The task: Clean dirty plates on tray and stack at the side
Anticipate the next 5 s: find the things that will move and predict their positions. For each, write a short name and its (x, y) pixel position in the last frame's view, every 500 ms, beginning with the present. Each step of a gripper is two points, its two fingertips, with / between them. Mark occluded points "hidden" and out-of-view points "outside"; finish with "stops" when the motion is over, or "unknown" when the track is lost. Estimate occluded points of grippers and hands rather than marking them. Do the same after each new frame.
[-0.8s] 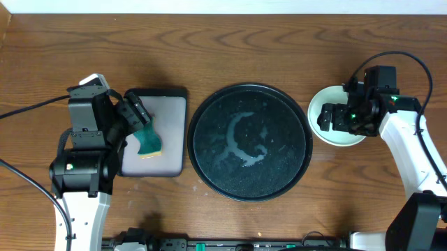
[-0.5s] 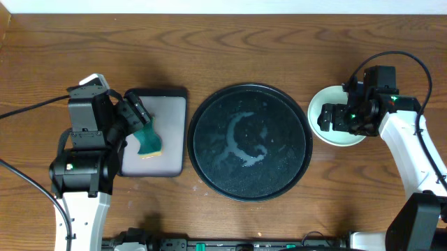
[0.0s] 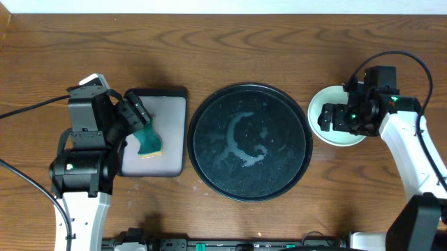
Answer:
robot's left gripper: (110, 113)/(138, 99) (110, 113)/(138, 99) (110, 113)/(138, 99) (110, 113)/(138, 99) (110, 113)/(138, 99) (110, 113)/(138, 99) (108, 114)/(136, 100) (73, 169)/(107, 158) (83, 181)/(114, 172) (103, 135)/(128, 131) (122, 144)/(145, 137)
robot's right gripper: (319, 121)/(352, 125) (356, 102)/(405, 101) (373, 146)/(433, 142) (342, 135)/(389, 131) (323, 145)/(362, 141) stops

